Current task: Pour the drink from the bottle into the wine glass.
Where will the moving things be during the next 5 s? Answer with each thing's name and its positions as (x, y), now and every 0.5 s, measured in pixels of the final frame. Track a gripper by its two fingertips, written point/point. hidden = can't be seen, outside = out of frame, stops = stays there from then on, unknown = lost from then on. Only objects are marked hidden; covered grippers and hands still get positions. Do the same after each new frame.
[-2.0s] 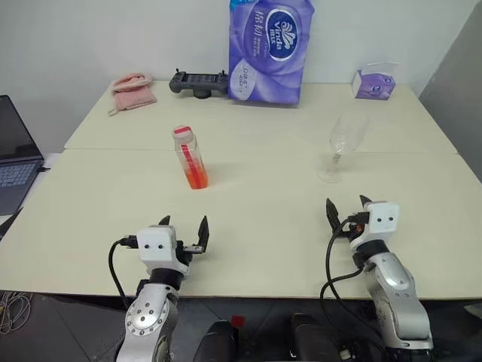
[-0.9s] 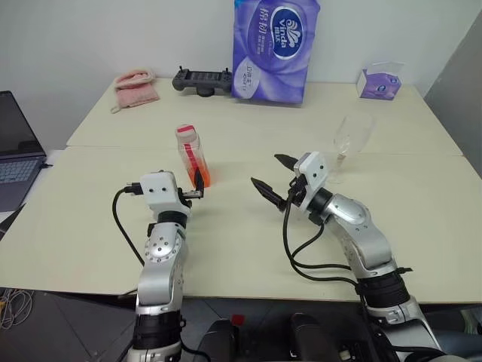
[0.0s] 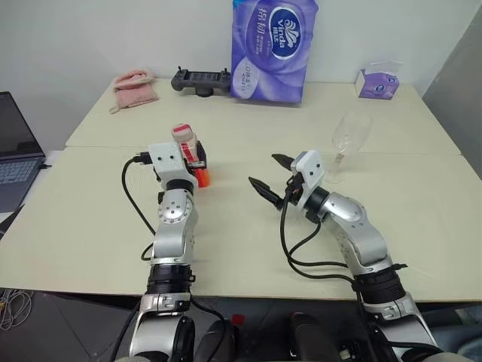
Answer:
clear bottle of orange drink: (191, 157) (191, 157) (206, 168) (253, 189) (255, 193) (265, 198) (279, 205) (269, 192) (267, 192) stops
bottle cap with red stripe: (182, 131) (181, 131) (198, 142) (250, 162) (253, 165) (263, 170) (279, 178) (268, 165) stops
left gripper: (175, 145)/(199, 140) (175, 143)/(198, 139) (192, 152)/(216, 153) (239, 170)/(260, 188) (244, 172)/(267, 186) (256, 177)/(277, 193) (271, 184)/(289, 205) (259, 173)/(279, 192) (258, 172)/(278, 190) stops
right gripper: (249, 176)/(271, 155) (249, 181)/(270, 159) (251, 162)/(272, 137) (240, 179)/(256, 152) (238, 171)/(250, 154) (253, 185)/(255, 160) (276, 210)/(267, 168) (248, 179)/(270, 149) (249, 170)/(279, 148) (247, 172)/(277, 148) (245, 173)/(274, 149)

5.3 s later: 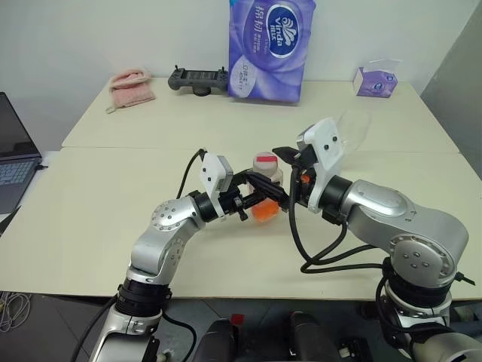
clear bottle of orange drink: (266, 189) (274, 189) (280, 189) (274, 189) (271, 189) (271, 188) (271, 187) (272, 181) (270, 179) (275, 188) (275, 188)
bottle cap with red stripe: (266, 161) (275, 162) (281, 162) (275, 161) (272, 161) (272, 160) (273, 159) (273, 153) (268, 152) (275, 160) (276, 160)
left gripper: (255, 170)/(276, 189) (265, 169)/(287, 188) (272, 169)/(295, 187) (266, 168)/(289, 185) (263, 169)/(285, 185) (262, 168)/(283, 185) (262, 167)/(283, 184) (263, 161)/(286, 177) (260, 160)/(284, 175) (266, 168)/(290, 183) (266, 169)/(290, 184)
right gripper: (243, 173)/(272, 149) (260, 174)/(274, 151) (275, 179)/(274, 152) (268, 176)/(269, 137) (260, 162)/(279, 130) (255, 165)/(286, 141) (256, 165)/(281, 148) (259, 162)/(271, 144) (259, 167)/(258, 145) (260, 170)/(251, 131) (254, 168)/(256, 134)

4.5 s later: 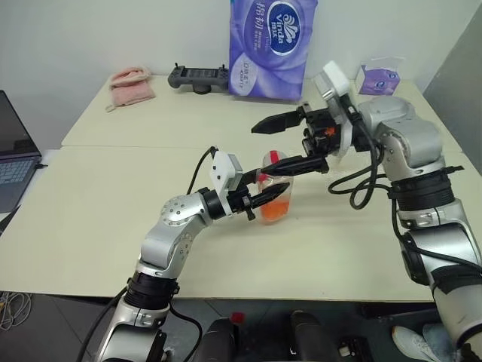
clear bottle of orange drink: (275, 188) (275, 188) (276, 189) (275, 190) (274, 193) (273, 194) (273, 194) (279, 194) (288, 192) stops
bottle cap with red stripe: (275, 160) (276, 160) (277, 161) (276, 162) (274, 166) (274, 167) (274, 166) (280, 167) (293, 167) (301, 165) (322, 152)
left gripper: (266, 168)/(290, 183) (266, 169)/(290, 184) (266, 170)/(289, 185) (265, 171)/(289, 186) (265, 174)/(287, 189) (265, 174)/(287, 189) (265, 174)/(287, 189) (270, 174)/(293, 189) (280, 172)/(303, 191) (282, 173)/(306, 192) (278, 173)/(302, 191)
right gripper: (260, 170)/(251, 131) (254, 168)/(256, 134) (248, 166)/(262, 136) (249, 166)/(270, 139) (261, 179)/(281, 152) (258, 182)/(277, 155) (259, 176)/(275, 155) (267, 173)/(279, 155) (281, 176)/(287, 155) (291, 175)/(293, 153) (309, 161)/(318, 140)

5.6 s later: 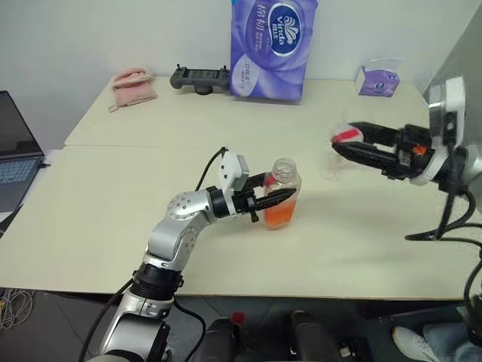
clear bottle of orange drink: (282, 194) (274, 180) (250, 167) (182, 154) (162, 154) (158, 156) stops
bottle cap with red stripe: (346, 137) (371, 200) (369, 209) hidden hidden hidden hidden hidden hidden (368, 209) (368, 209)
clear wine glass: (345, 144) (345, 144) (345, 144) (345, 144) (345, 144) (345, 144) (345, 144) (341, 143) (340, 140) (316, 138) (242, 166)
left gripper: (273, 173)/(297, 189) (266, 160)/(290, 175) (239, 149)/(264, 159) (167, 140)/(191, 140) (146, 141)/(170, 138) (138, 152)/(174, 151) (149, 182)/(182, 184) (207, 195)/(234, 208) (244, 194)/(269, 215) (225, 196)/(250, 217) (204, 206)/(230, 227)
right gripper: (331, 145)/(347, 124) (360, 197)/(377, 192) (341, 195)/(365, 180) (244, 174)/(268, 150) (223, 175)/(247, 149) (240, 180)/(264, 157) (287, 181)/(315, 168) (311, 170)/(340, 163) (322, 159)/(338, 156) (301, 156)/(308, 153) (231, 186)/(238, 182)

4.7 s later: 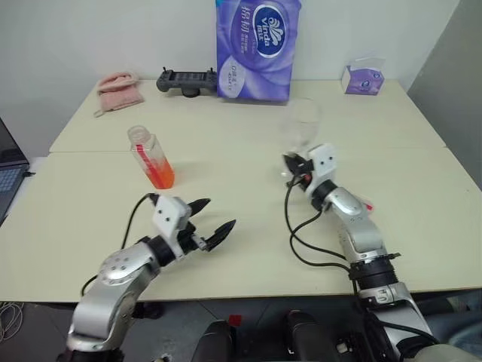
clear bottle of orange drink: (158, 156) (158, 156) (158, 156) (158, 156) (158, 156) (158, 156) (159, 153) (181, 139) (201, 132) (203, 125) (204, 118)
clear wine glass: (299, 137) (242, 173) (241, 180) stops
left gripper: (211, 199)/(236, 219) (202, 207)/(228, 227) (183, 200)/(213, 214) (155, 184)/(189, 192) (130, 168)/(168, 170) (125, 149)/(164, 150) (142, 141)/(178, 141) (171, 123)/(199, 132) (210, 111)/(223, 134) (222, 109)/(217, 138) (225, 109)/(214, 137)
right gripper: (283, 155)/(291, 152) (232, 191)/(240, 187) (252, 187)/(259, 174) (281, 171)/(288, 144) (301, 159)/(309, 121) (289, 159)/(296, 125) (289, 161)/(297, 127) (301, 181)/(312, 146) (295, 192)/(307, 153) (289, 199)/(300, 160) (287, 202)/(298, 162)

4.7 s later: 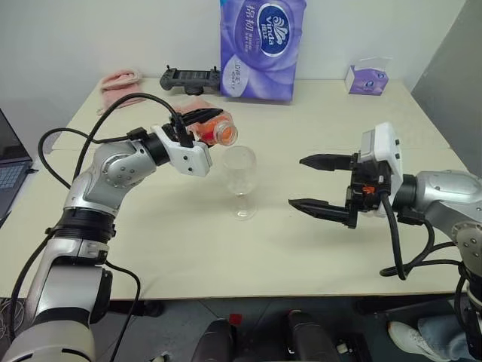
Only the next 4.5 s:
clear bottle of orange drink: (204, 122) (204, 115) (204, 113) (204, 115) (205, 116) (173, 121) (139, 140) (136, 160) stops
left gripper: (224, 110)/(215, 139) (225, 108)/(214, 137) (224, 106)/(214, 135) (222, 104)/(216, 133) (220, 101)/(218, 132) (173, 106)/(184, 121) (124, 126)/(147, 123) (111, 149)/(148, 146) (117, 161)/(155, 161) (105, 172)/(142, 176)
right gripper: (288, 201)/(299, 161) (287, 202)/(297, 162) (285, 200)/(297, 161) (285, 195)/(298, 158) (284, 190)/(299, 154) (268, 162)/(285, 129) (244, 138)/(264, 107) (233, 140)/(252, 109) (236, 138)/(256, 106) (257, 137)/(275, 105)

